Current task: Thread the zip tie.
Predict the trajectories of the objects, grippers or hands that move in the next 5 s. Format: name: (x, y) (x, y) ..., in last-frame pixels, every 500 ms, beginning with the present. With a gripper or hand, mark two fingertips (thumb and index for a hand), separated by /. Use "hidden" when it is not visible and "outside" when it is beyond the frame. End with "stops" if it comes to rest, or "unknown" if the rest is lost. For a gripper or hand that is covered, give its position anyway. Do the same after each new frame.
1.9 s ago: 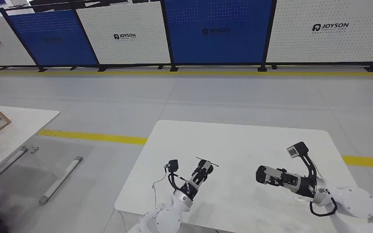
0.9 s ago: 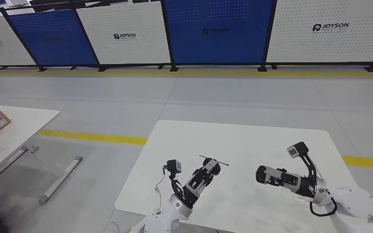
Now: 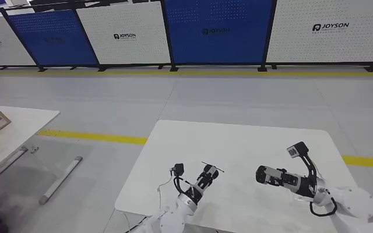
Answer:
black zip tie: (213, 167) (217, 169) (221, 170) (223, 166) (225, 168) (225, 167) (225, 163) (226, 167) stops
robot's left gripper: (215, 166)/(215, 166) (222, 168)/(222, 168) (222, 170)/(222, 170) (226, 164)/(226, 164) (227, 166)/(227, 166) (229, 164)/(229, 164) (227, 162)/(227, 162) (228, 166)/(228, 166) stops
robot's right gripper: (265, 169)/(255, 173) (265, 169)/(255, 173) (265, 169)/(255, 173) (265, 169)/(255, 173) (265, 169)/(255, 173) (265, 169)/(255, 173) (265, 169)/(255, 173) (265, 169)/(255, 173) (261, 173)/(258, 174) (277, 175)/(288, 180) (284, 180)/(301, 183)

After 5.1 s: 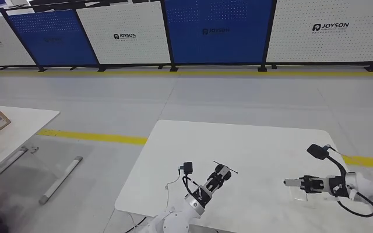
robot's right gripper: (284, 183)/(304, 185) (288, 183)/(312, 189) (295, 180)/(323, 186) (294, 185)/(325, 188) (293, 185)/(324, 188) (293, 182)/(323, 189) (301, 187)/(317, 191) (300, 187)/(313, 191) (297, 188)/(310, 191) (297, 187)/(308, 190) (302, 188)/(303, 188)

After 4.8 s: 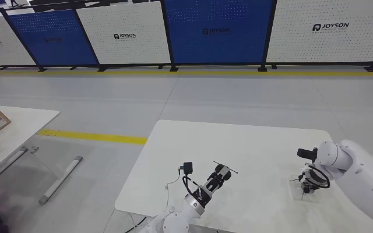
black zip tie: (226, 167) (226, 167) (226, 167) (226, 167) (226, 167) (226, 167) (226, 167) (226, 166) (228, 166) (231, 169) (233, 171)
black zip tie: (304, 186) (307, 183) (310, 181) (307, 174) (295, 170) (286, 163) (275, 162) (269, 167) stops
robot's left gripper: (228, 166)/(228, 166) (228, 166)/(228, 166) (228, 166)/(228, 166) (228, 166)/(228, 166) (228, 166)/(228, 166) (228, 166)/(228, 166) (228, 166)/(228, 166) (228, 166)/(228, 166) (230, 163)/(230, 163) (234, 166)/(234, 166) (236, 171)/(236, 171)
robot's right gripper: (302, 189)/(302, 189) (304, 186)/(304, 186) (309, 182)/(309, 183) (306, 171)/(306, 171) (294, 171)/(294, 171) (282, 159)/(282, 159) (273, 159)/(273, 159) (266, 163)/(266, 163) stops

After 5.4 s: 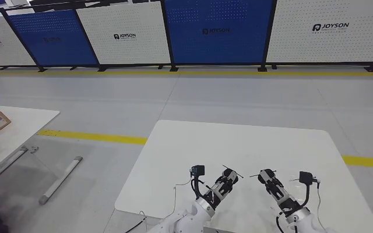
black zip tie: (263, 174) (261, 177) (260, 177) (258, 177) (257, 176) (258, 176) (256, 176) (256, 176) stops
robot's right gripper: (260, 170)/(260, 170) (258, 173)/(258, 173) (257, 173)/(257, 173) (255, 172)/(255, 172) (255, 172)/(255, 172) (255, 172)/(256, 172) (255, 172)/(255, 172) stops

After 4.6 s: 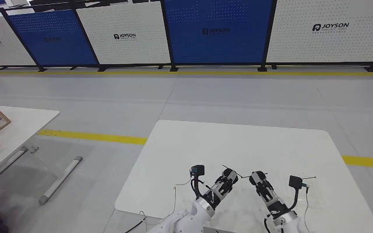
black zip tie: (233, 171) (233, 171) (230, 169) stops
robot's left gripper: (235, 170)/(236, 170) (236, 171)/(237, 171) (236, 170)/(236, 170) (229, 165)/(229, 165) (230, 168)/(230, 168) stops

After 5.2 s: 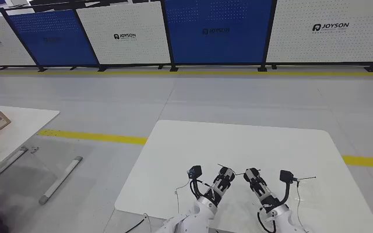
black zip tie: (248, 172) (247, 171) (249, 170) (255, 171) (255, 172) (260, 172) (261, 175) (259, 177) (259, 177) (258, 176) (255, 174)
robot's right gripper: (246, 169)/(246, 169) (246, 168)/(246, 168) (246, 166)/(246, 166) (252, 168)/(252, 168) (253, 168)/(253, 169) (259, 169)/(259, 169) (259, 170)/(259, 170) (258, 173)/(258, 173) (257, 173)/(257, 173) (256, 174)/(256, 174) (253, 171)/(253, 171)

